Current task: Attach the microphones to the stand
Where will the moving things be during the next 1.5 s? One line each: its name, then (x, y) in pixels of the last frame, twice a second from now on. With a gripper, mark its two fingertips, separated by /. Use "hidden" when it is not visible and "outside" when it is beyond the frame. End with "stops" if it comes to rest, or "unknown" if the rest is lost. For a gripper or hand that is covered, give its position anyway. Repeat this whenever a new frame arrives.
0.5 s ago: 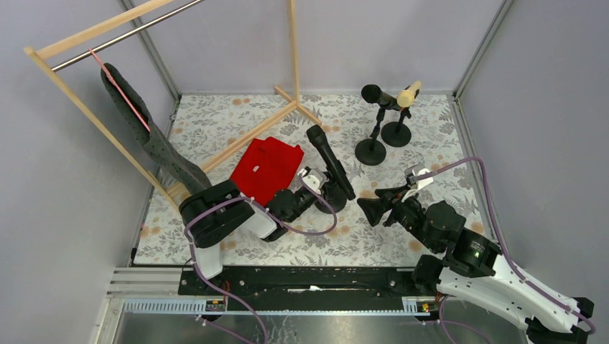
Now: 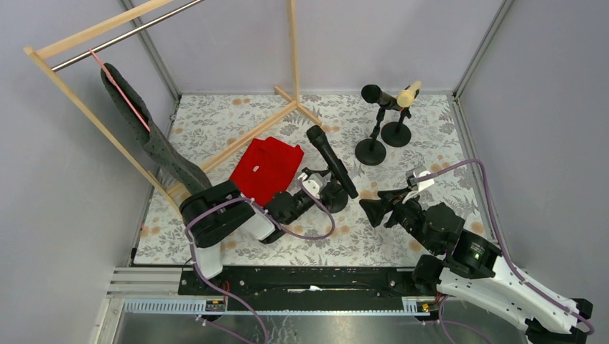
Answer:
robot's left gripper: (331, 170)/(345, 185) (302, 171)/(324, 187) (252, 177)/(277, 174) (243, 174)/(270, 172)
robot's right gripper: (360, 200)/(377, 192) (358, 193)/(379, 189) (392, 170)/(413, 176) (401, 178)/(425, 183)

